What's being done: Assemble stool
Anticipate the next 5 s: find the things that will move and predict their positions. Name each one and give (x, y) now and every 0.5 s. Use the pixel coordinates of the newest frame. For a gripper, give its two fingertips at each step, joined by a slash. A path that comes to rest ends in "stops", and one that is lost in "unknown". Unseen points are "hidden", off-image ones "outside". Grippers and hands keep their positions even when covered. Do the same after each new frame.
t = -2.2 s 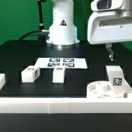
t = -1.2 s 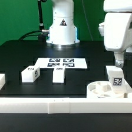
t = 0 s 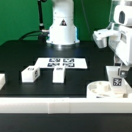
white stool leg: (116, 80) (117, 80) (118, 80) (119, 80) (120, 80) (122, 80) (120, 80) (117, 79) stops
round white stool seat: (105, 92) (105, 92) (106, 92) (106, 92) (106, 92) (105, 91) (103, 90) (102, 89) stops
gripper: (122, 76)/(118, 70) (118, 75)/(122, 71) (116, 73)/(126, 72) (113, 72)/(127, 73) (115, 71)/(127, 74) (119, 71)/(125, 75) (124, 71)/(123, 75) (123, 63)/(122, 69) (115, 54)/(116, 58) (99, 56)/(102, 60) (85, 58)/(90, 62)

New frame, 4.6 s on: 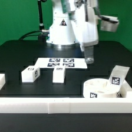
white stool leg: (59, 74) (59, 74) (59, 74) (59, 74) (59, 74) (59, 74) (59, 74) (59, 74) (60, 72) (62, 67) (73, 61)
gripper: (91, 57)/(94, 61) (83, 59)/(92, 62) (80, 62)/(101, 63) (62, 68)/(86, 67) (47, 72)/(70, 71) (46, 73)/(68, 73) (49, 73)/(70, 72) (47, 76)/(67, 75) (50, 77)/(68, 76) (56, 71)/(66, 71) (75, 54)/(87, 55)

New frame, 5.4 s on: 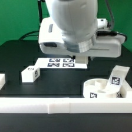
white stool leg: (117, 79) (117, 79) (117, 79) (117, 79) (117, 79) (115, 79) (114, 79) stops
white stool leg: (82, 55) (89, 58) (90, 63) (91, 69) (92, 72) (91, 75) (89, 77) (88, 77) stops
round white stool seat: (102, 89) (102, 89) (102, 89) (102, 89) (102, 89) (100, 89) (99, 89) stops
gripper: (77, 59)/(88, 59) (83, 55)/(96, 54) (83, 59)/(96, 59) (84, 65)/(97, 65) (85, 68)/(99, 68) (83, 73)/(96, 73) (82, 73)/(97, 73) (74, 65)/(100, 65) (73, 68)/(99, 67) (76, 69)/(97, 69) (80, 69)/(93, 69)

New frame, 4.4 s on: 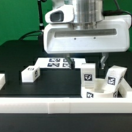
white stool leg: (114, 79) (112, 79) (118, 79) (119, 79) (121, 79) (121, 78) stops
white stool leg: (88, 77) (87, 77) (90, 76) (91, 77) (94, 77) (95, 77) stops
round white stool seat: (99, 89) (98, 89) (103, 89) (104, 89) stops
gripper: (75, 69)/(97, 68) (80, 69)/(93, 69) (87, 68)/(97, 70) (90, 68)/(95, 71) (96, 69)/(92, 73) (99, 69)/(91, 73) (105, 51)/(95, 56) (98, 56)/(107, 59) (95, 62)/(116, 62) (87, 62)/(113, 59) (84, 64)/(106, 59)

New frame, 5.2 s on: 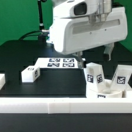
white stool leg: (121, 78) (121, 78) (121, 77) (120, 76) (118, 74) (112, 70) (109, 68) stops
white stool leg: (95, 77) (95, 77) (96, 78) (99, 78) (103, 78) (110, 78) (113, 78) stops
round white stool seat: (104, 90) (104, 90) (104, 90) (104, 89) (104, 88) (103, 87) stops
gripper: (84, 67)/(104, 61) (83, 72)/(102, 67) (87, 72)/(98, 69) (89, 71)/(101, 70) (99, 70)/(111, 72) (113, 69)/(119, 73) (114, 67)/(119, 74) (113, 56)/(123, 62) (107, 57)/(128, 60) (102, 60)/(128, 59) (100, 63)/(123, 59)

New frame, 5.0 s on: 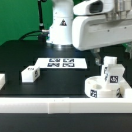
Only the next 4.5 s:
white stool leg: (113, 78) (113, 78) (113, 78) (113, 78) (114, 78) (113, 78) (111, 78) stops
gripper: (100, 63)/(123, 59) (112, 65)/(124, 60) (116, 72)/(116, 65) (114, 74)/(114, 67) (111, 72)/(114, 69) (107, 71)/(118, 70) (98, 68)/(119, 67) (73, 56)/(97, 54) (56, 58)/(81, 57) (41, 62)/(65, 61)

